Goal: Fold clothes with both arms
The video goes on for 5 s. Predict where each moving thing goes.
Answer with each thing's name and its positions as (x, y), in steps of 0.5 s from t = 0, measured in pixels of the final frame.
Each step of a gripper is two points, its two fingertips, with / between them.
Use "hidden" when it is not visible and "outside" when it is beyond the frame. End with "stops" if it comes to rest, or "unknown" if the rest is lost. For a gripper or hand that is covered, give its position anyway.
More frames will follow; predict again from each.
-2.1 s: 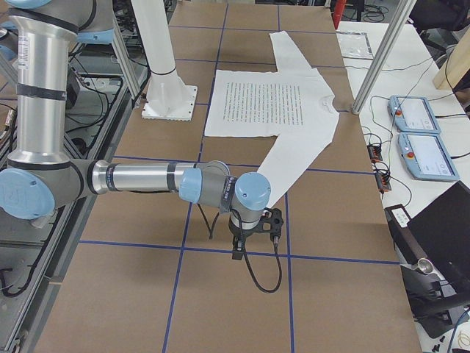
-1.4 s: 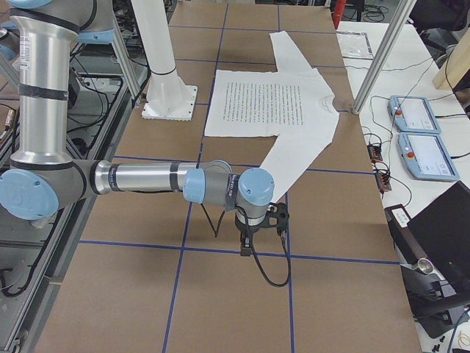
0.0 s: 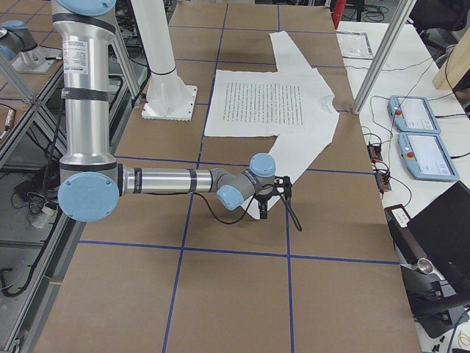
white long-sleeved printed shirt: (280, 113) (280, 113) (280, 113) (280, 113) (280, 112) (280, 111) (281, 109) (280, 106) (278, 104) (276, 101) (275, 101)
robot's right gripper: (262, 196)/(263, 215) (255, 200)/(255, 219) (254, 204)/(254, 222) (254, 207)/(254, 218) (253, 206)/(253, 210) (260, 180)/(260, 180) (273, 141)/(273, 141) (291, 95)/(291, 96) (291, 61)/(291, 62) (288, 55)/(288, 55) (285, 65)/(285, 65)

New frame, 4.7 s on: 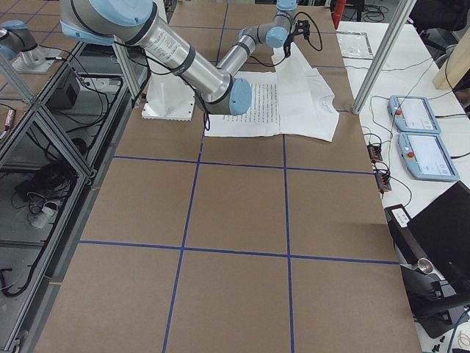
robot's left gripper: outside outside outside outside/(275, 0) (277, 2)/(277, 7) (276, 16)/(278, 22) (276, 24)/(278, 31) (278, 28)/(280, 35) (278, 30)/(279, 36) stops
robot's right gripper: (286, 57)/(286, 57) (285, 68)/(285, 69) (285, 59)/(286, 65) (284, 54)/(287, 67) (285, 63)/(287, 75) (287, 84)/(291, 96) (287, 104)/(292, 117) stops

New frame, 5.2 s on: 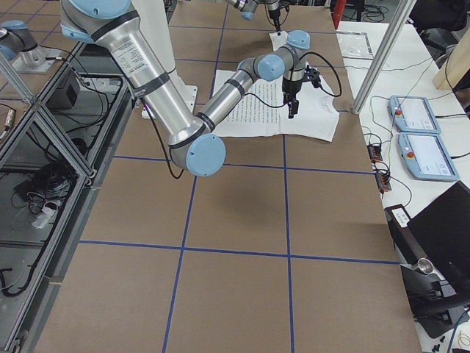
robot's left gripper: (277, 32)/(278, 36) (278, 34)/(278, 35) (281, 34)/(281, 34) (286, 34)/(287, 34) (294, 44)/(294, 45) (299, 50)/(299, 50) (291, 60)/(291, 60) (285, 83)/(285, 83) (268, 101)/(269, 102) (265, 100)/(271, 104) (265, 85)/(268, 90)
robot's right gripper: (285, 104)/(290, 118) (285, 104)/(290, 118) (284, 105)/(289, 118) (278, 113)/(282, 128) (270, 132)/(274, 148) (265, 145)/(268, 161) (265, 146)/(268, 163) (266, 146)/(269, 163) (268, 146)/(270, 163) (269, 139)/(271, 156) (260, 126)/(260, 142)

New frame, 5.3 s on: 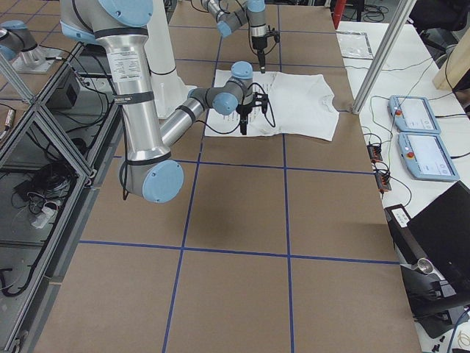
robot's left gripper: (261, 67)/(262, 73) (255, 52)/(254, 58) (253, 49)/(252, 54) (253, 48)/(252, 54) (253, 48)/(252, 54) (253, 48)/(252, 54) (251, 50)/(252, 56) (237, 57)/(239, 62) (222, 67)/(224, 73) (220, 69)/(223, 75) (219, 71)/(221, 76)
robot's right gripper: (245, 119)/(244, 134) (221, 118)/(218, 131) (213, 122)/(209, 135) (211, 127)/(208, 138) (209, 130)/(207, 137) (207, 132)/(206, 134) (207, 129)/(207, 129) (212, 121)/(212, 122) stops

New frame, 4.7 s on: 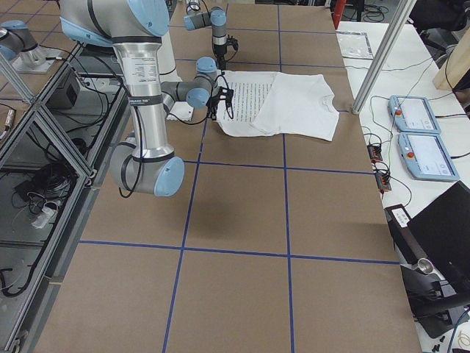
white long-sleeved printed shirt: (275, 104) (275, 104) (275, 104) (273, 104) (269, 102) (267, 103) (265, 104) (263, 105) (270, 105) (273, 104) (275, 104)
robot's left gripper: (220, 69)/(222, 75) (219, 71)/(220, 76) (219, 74)/(219, 74) (218, 70)/(218, 70) (212, 61)/(212, 61) (197, 55)/(197, 55) (199, 50)/(199, 51) (230, 45)/(230, 46) (250, 45)/(250, 45) (269, 53)/(269, 54) (284, 59)/(285, 59)
robot's right gripper: (215, 120)/(215, 120) (215, 119)/(215, 120) (216, 119)/(215, 120) (217, 118)/(217, 119) (208, 117)/(207, 118) (188, 108)/(188, 109) (203, 107)/(203, 107) (236, 108)/(236, 108) (270, 110)/(270, 111) (293, 111)/(293, 111) (304, 118)/(304, 119)

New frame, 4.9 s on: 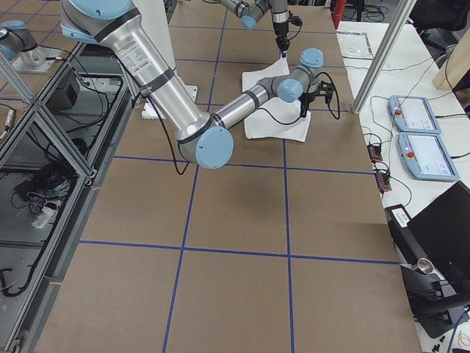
white long-sleeved printed shirt: (275, 104) (276, 104) (276, 104) (276, 104) (276, 106) (276, 107) (276, 107) (276, 107) (275, 109) (274, 110) (257, 125)
robot's left gripper: (283, 58)/(283, 58) (288, 64)/(288, 64) (291, 65)/(291, 65) (291, 65)/(291, 65) (289, 63)/(294, 65) (286, 57)/(294, 61) (285, 54)/(292, 57) stops
robot's right gripper: (303, 116)/(303, 117) (305, 124)/(305, 125) (304, 123)/(304, 123) (299, 121)/(299, 122) (298, 117)/(297, 127) (273, 117)/(271, 132) (258, 126)/(255, 140) (257, 131)/(256, 138) (256, 132)/(255, 135) (251, 137)/(251, 138) (231, 146)/(231, 146)

